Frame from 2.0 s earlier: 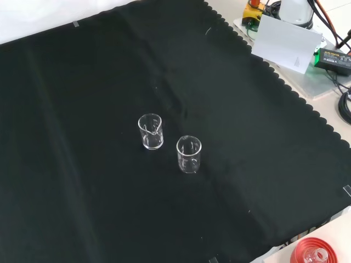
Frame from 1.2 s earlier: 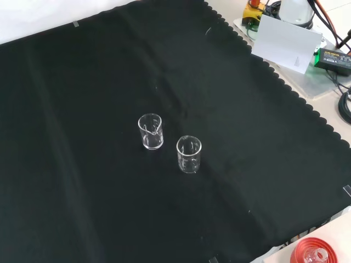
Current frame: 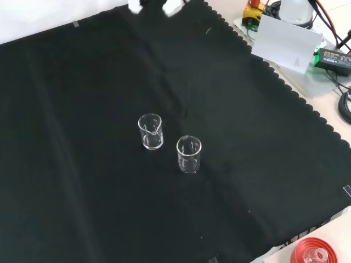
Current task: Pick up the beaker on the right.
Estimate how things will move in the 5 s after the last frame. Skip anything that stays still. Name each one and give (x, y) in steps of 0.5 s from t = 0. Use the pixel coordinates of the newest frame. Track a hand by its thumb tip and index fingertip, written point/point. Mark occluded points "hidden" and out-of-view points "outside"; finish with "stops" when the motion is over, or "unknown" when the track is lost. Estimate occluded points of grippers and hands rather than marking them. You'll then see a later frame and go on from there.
white and black robot hand: (167, 14)/(135, 12) (156, 37)/(121, 33) (149, 59)/(113, 56) (146, 80)/(109, 79) (149, 94)/(111, 98) (154, 100)/(116, 106) (161, 100)/(123, 109) (166, 104)/(128, 113) (167, 109)/(129, 118) (166, 113)/(128, 122) (166, 116)/(129, 125)

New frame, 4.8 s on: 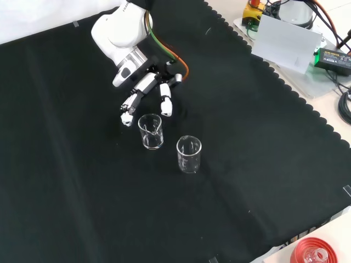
white and black robot hand: (166, 115)/(128, 124) (167, 117)/(131, 128) (167, 119)/(131, 130) (167, 122)/(133, 132) (167, 125)/(134, 135) (167, 126)/(134, 136) (166, 127)/(134, 138) (166, 128)/(135, 139) (166, 129)/(135, 140) (166, 128)/(136, 139) (165, 125)/(136, 135)

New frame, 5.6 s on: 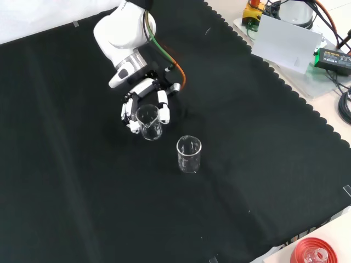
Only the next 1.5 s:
clear glass beaker: (149, 122) (148, 114) (150, 108) (152, 105)
white and black robot hand: (164, 122)/(137, 130) (163, 114)/(135, 122) (166, 108)/(138, 117) (168, 105)/(140, 115)

